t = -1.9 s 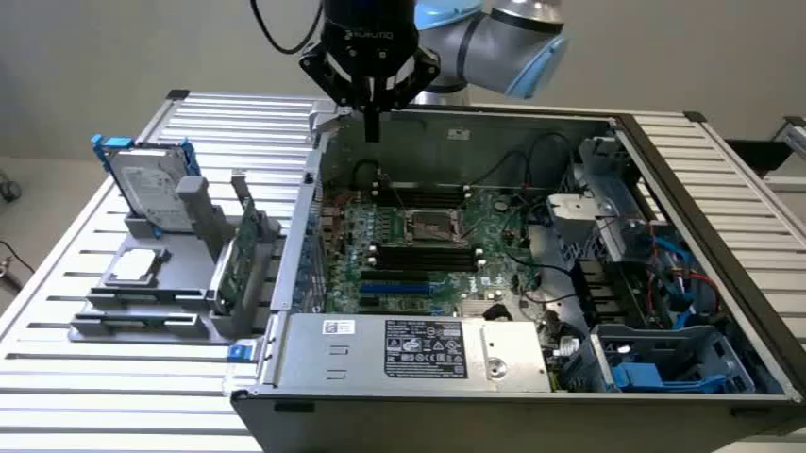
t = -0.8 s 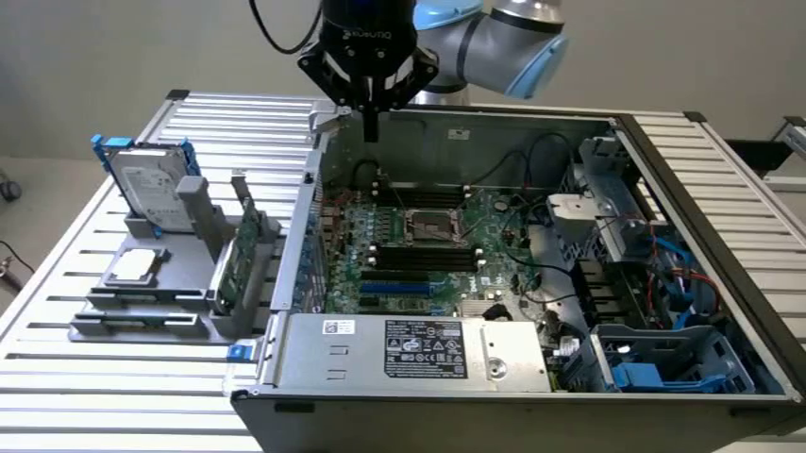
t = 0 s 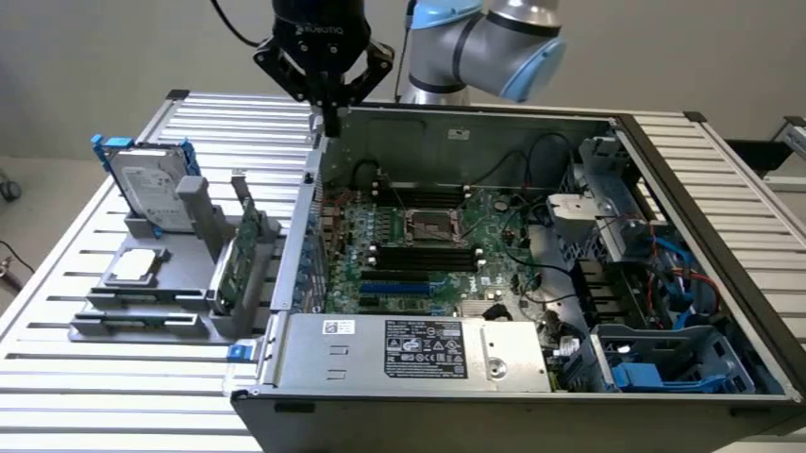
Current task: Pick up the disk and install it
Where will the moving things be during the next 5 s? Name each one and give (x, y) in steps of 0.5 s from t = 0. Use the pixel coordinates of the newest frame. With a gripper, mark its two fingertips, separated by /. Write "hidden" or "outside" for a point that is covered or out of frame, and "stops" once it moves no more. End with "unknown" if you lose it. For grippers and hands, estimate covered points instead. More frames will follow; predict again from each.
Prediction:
gripper: (340, 140)/(340, 139) (319, 136)/(319, 136) (299, 132)/(298, 132) (279, 128)/(279, 128) (260, 123)/(259, 123) (241, 120)/(240, 120) (222, 117)/(222, 117) (203, 116)/(203, 116) (185, 114)/(184, 114) (167, 113)/(166, 113) (153, 112)/(152, 112)

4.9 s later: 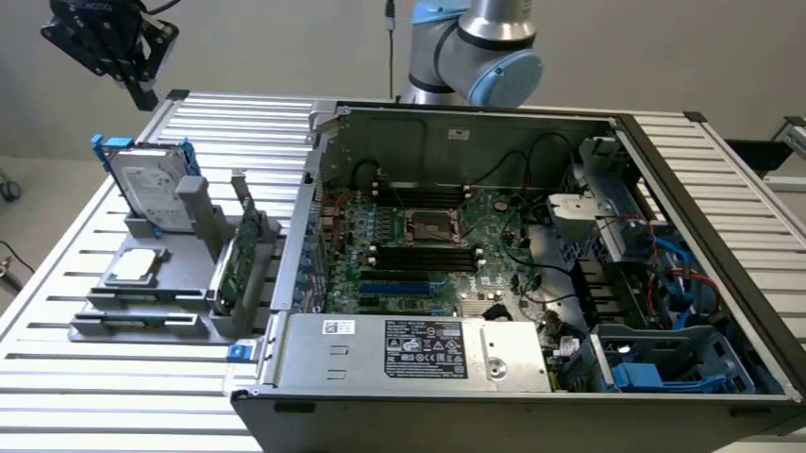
gripper: (155, 112)/(155, 112) (142, 112)/(142, 112) (134, 111)/(133, 111) (127, 111)/(126, 111) (121, 110)/(120, 110) (117, 110)/(116, 110) stops

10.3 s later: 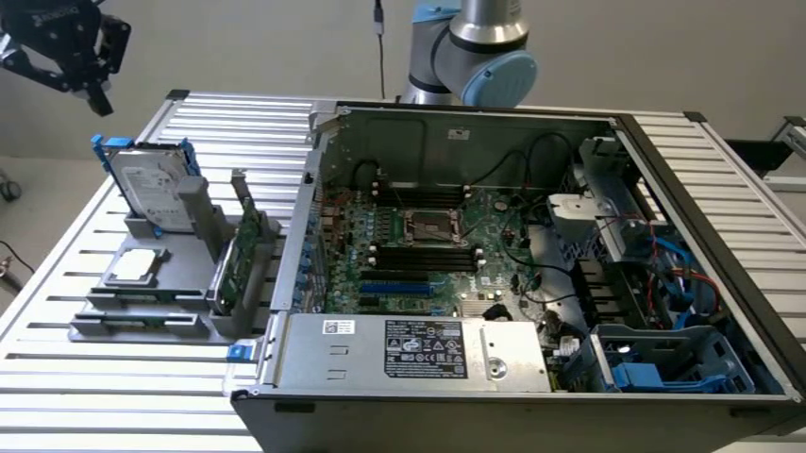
gripper: (107, 117)/(107, 117) (107, 118)/(107, 119) (107, 120)/(107, 120) (107, 121)/(107, 121) (107, 123)/(107, 123) (108, 125)/(108, 125) (109, 126)/(109, 126) (112, 127)/(111, 127) (114, 128)/(114, 128) (115, 126)/(113, 130) (118, 123)/(110, 136)

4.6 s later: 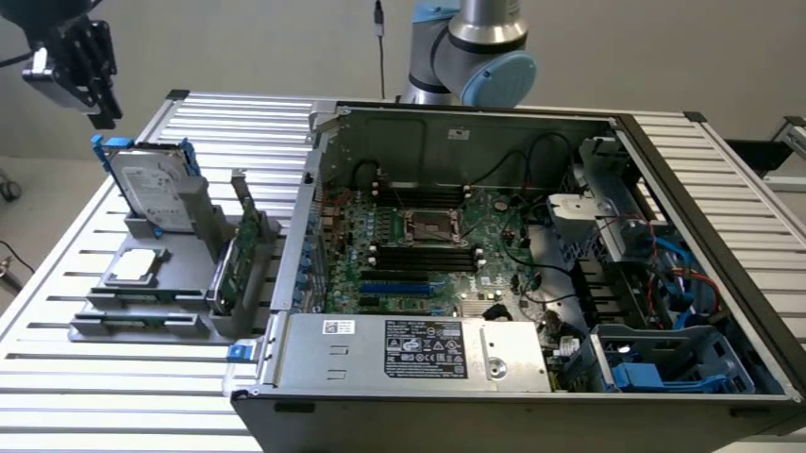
gripper: (116, 125)/(112, 131) (119, 123)/(110, 138) (122, 129)/(113, 145) (125, 135)/(116, 151) (127, 141)/(118, 157) (129, 146)/(121, 163) (132, 151)/(123, 168) (134, 156)/(126, 173) (137, 160)/(130, 177) stops

